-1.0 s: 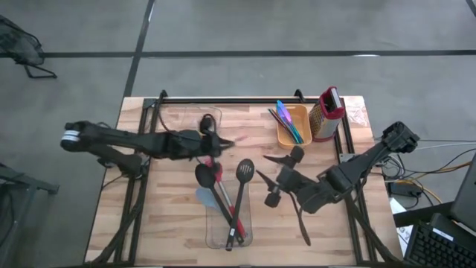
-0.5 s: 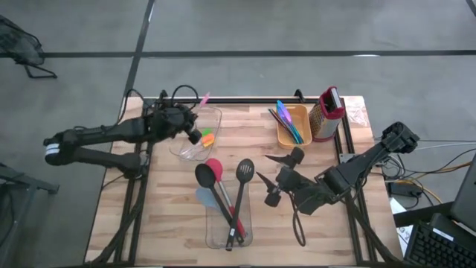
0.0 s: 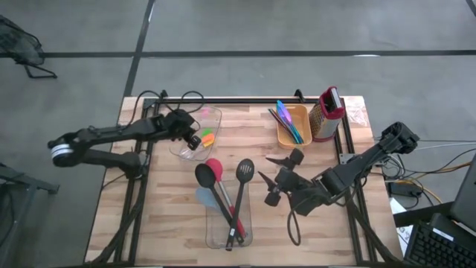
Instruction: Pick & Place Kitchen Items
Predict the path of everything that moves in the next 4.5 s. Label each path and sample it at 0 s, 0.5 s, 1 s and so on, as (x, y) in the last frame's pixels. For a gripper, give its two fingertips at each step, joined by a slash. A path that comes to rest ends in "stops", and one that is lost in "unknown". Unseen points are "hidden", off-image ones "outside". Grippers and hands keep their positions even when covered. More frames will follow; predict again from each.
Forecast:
pink spatula with clear handle: (196, 123) (200, 131) (202, 136) stops
robot's left gripper: (193, 129)/(194, 130) (193, 128)/(197, 132) (194, 129)/(194, 130) (194, 147)/(194, 147) (182, 144)/(182, 144) stops
robot's right gripper: (259, 171)/(266, 158) (260, 168)/(267, 157) (264, 166)/(264, 166) (271, 154)/(271, 154) (284, 139)/(284, 139) (302, 134)/(302, 134) (308, 138)/(308, 138) stops

